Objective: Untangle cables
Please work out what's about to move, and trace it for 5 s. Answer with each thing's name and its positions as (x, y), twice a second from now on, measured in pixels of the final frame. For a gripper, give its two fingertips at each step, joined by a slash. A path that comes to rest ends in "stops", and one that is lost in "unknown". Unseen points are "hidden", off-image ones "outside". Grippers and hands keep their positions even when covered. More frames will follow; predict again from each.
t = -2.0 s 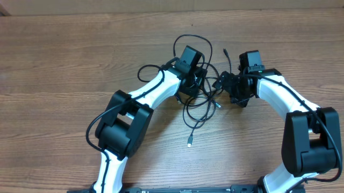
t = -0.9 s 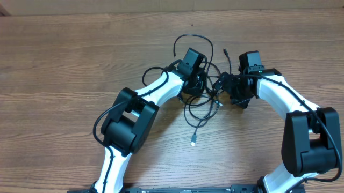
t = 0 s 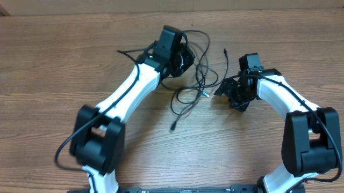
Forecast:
black cable with silver plugs: (195, 72) (197, 69) (196, 68) (200, 67) (204, 62) (202, 57) (193, 56) (186, 47) (162, 41) (104, 59) (68, 62)
black cable with large USB plug: (189, 79) (188, 79) (187, 79) (191, 80) (201, 82) (218, 89) (236, 90) (254, 91) stops
black cable with black plugs: (199, 80) (200, 78) (197, 77) (197, 78) (202, 81) (210, 88) (220, 93) (234, 96) stops
robot's left gripper: (192, 59)/(192, 59) (193, 55)/(193, 55) (195, 56)/(195, 56) (201, 57)/(201, 57) (210, 48)/(210, 48) (187, 33)/(187, 33) (152, 22)/(152, 22) (137, 7)/(137, 7) outside (93, 8)/(93, 8) outside
robot's right gripper: (216, 94)/(230, 105) (210, 98)/(225, 108) (205, 85)/(216, 91) (206, 69)/(217, 83) (204, 72)/(218, 87) (222, 87)/(240, 100) (245, 90)/(264, 104) (264, 92)/(284, 109) (265, 92)/(286, 109) (259, 85)/(278, 102) (257, 85)/(276, 102)

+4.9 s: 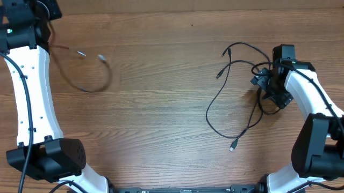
black cable with silver plugs: (78, 65) (37, 55) (30, 60) stops
robot's left gripper: (42, 1)/(42, 1) outside (29, 33)/(29, 33) (34, 57)/(57, 47) (72, 18)/(98, 11) (140, 35)/(166, 33) (178, 45)/(204, 50) (201, 40)/(227, 47) (246, 77)/(262, 96) (274, 98)/(280, 122) (252, 94)/(257, 111)
robot's right gripper: (257, 85)/(276, 102) (257, 85)/(276, 102) (257, 85)/(276, 102) (257, 85)/(276, 102) (257, 85)/(276, 102) (257, 85)/(276, 102) (255, 82)/(273, 100) (292, 85)/(303, 110) (316, 100)/(322, 128) (315, 104)/(320, 133) (308, 101)/(315, 129)

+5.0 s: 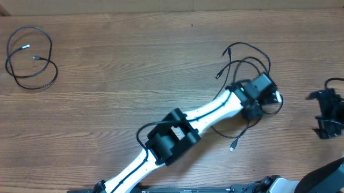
black cable with large USB plug: (255, 90) (254, 89) (252, 87) (246, 85) (230, 82) (213, 79) (210, 78) (210, 78) (211, 79) (214, 81) (214, 80)
black cable with black plugs: (234, 96) (232, 95) (230, 92) (226, 91) (218, 89) (210, 88) (209, 87) (209, 87) (210, 88) (212, 89) (213, 88)
robot's left gripper: (252, 94)/(257, 111) (209, 40)/(223, 58) (187, 39)/(202, 54) (180, 37)/(197, 49) (177, 43)/(191, 51) (183, 55)/(198, 52) (187, 60)/(199, 55) (194, 67)/(207, 60) (200, 75)/(209, 70) (202, 79)/(211, 75) (201, 80)/(211, 75)
robot's right gripper: (308, 101)/(315, 129) (264, 97)/(271, 112) (256, 97)/(260, 102) (246, 91)/(246, 91) (217, 76)/(217, 76) (213, 75)/(213, 75) (213, 75)/(213, 75) (212, 76)/(212, 76) (212, 76)/(212, 76) (212, 74)/(212, 74) (214, 64)/(214, 64)

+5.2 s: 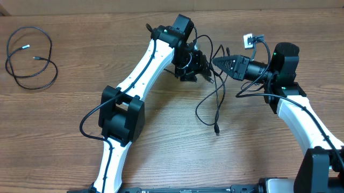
black cable with large USB plug: (213, 78) (211, 79) (211, 79) (207, 80) (204, 86) (196, 89) (188, 92) (183, 96) (180, 101) stops
black cable with black plugs: (212, 87) (210, 87) (210, 87) (210, 87) (208, 89) (205, 90) (202, 91) (200, 93) (199, 95) stops
robot's left gripper: (198, 80)/(211, 74) (201, 71)/(215, 64) (188, 63)/(208, 53) (190, 55)/(209, 45) (190, 57)/(204, 54) (193, 55)/(193, 55) (188, 54)/(190, 54) (181, 61)/(190, 56) (179, 77)/(187, 72) (187, 86)/(193, 74) (186, 90)/(194, 81)
robot's right gripper: (215, 61)/(215, 61) (215, 62)/(215, 62) (214, 63)/(214, 63) (206, 69)/(206, 69) (201, 71)/(201, 71) (202, 68)/(202, 68) (205, 68)/(210, 72) (213, 85)/(223, 94) (222, 86)/(237, 97) (223, 86)/(239, 98) (222, 87)/(240, 99)

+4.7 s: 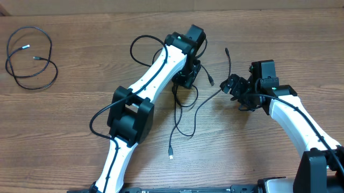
black cable with large USB plug: (180, 102) (180, 102) (180, 102) (180, 102) (180, 102) (182, 98) (184, 93) (185, 89) (182, 87) stops
black cable with black plugs: (198, 95) (198, 95) (198, 95) (198, 95) (198, 95) (199, 93) (199, 91) (197, 89) (193, 88) stops
robot's left gripper: (188, 87)/(192, 78) (179, 80)/(196, 75) (176, 76)/(187, 83) (180, 77)/(188, 85) (179, 81)/(186, 88) (182, 87)/(182, 87) (185, 78)/(185, 78) (179, 65)/(179, 65) (182, 58)/(182, 58) (176, 61)/(177, 61) (176, 66)/(180, 66)
robot's right gripper: (222, 86)/(239, 98) (222, 87)/(240, 100) (222, 87)/(240, 100) (222, 87)/(240, 100) (222, 87)/(240, 100) (222, 89)/(240, 101) (216, 94)/(233, 103) (207, 98)/(216, 103) (198, 95)/(208, 95) (193, 101)/(206, 100) (193, 101)/(206, 99)

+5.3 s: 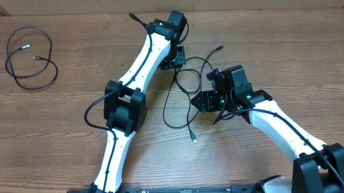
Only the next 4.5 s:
black cable with large USB plug: (181, 86) (181, 85) (181, 84) (181, 84) (181, 84) (180, 85) (181, 83) (184, 81) (188, 81) (192, 78)
black cable with black plugs: (190, 87) (190, 87) (191, 87) (191, 87) (191, 87) (191, 88) (192, 86) (195, 85) (198, 85) (200, 86)
robot's left gripper: (170, 68)/(176, 67) (169, 80)/(172, 78) (175, 82)/(177, 80) (175, 80)/(183, 76) (178, 82)/(184, 80) (179, 82)/(179, 82) (179, 73)/(179, 72) (179, 70)/(179, 70) (190, 74)/(190, 74) (193, 41)/(193, 41)
robot's right gripper: (193, 102)/(207, 100) (194, 103)/(208, 102) (195, 103)/(210, 101) (195, 103)/(210, 101) (196, 104)/(211, 102) (196, 104)/(211, 103) (192, 102)/(200, 107) (192, 87)/(198, 96) (200, 89)/(202, 92) (204, 95)/(204, 95)

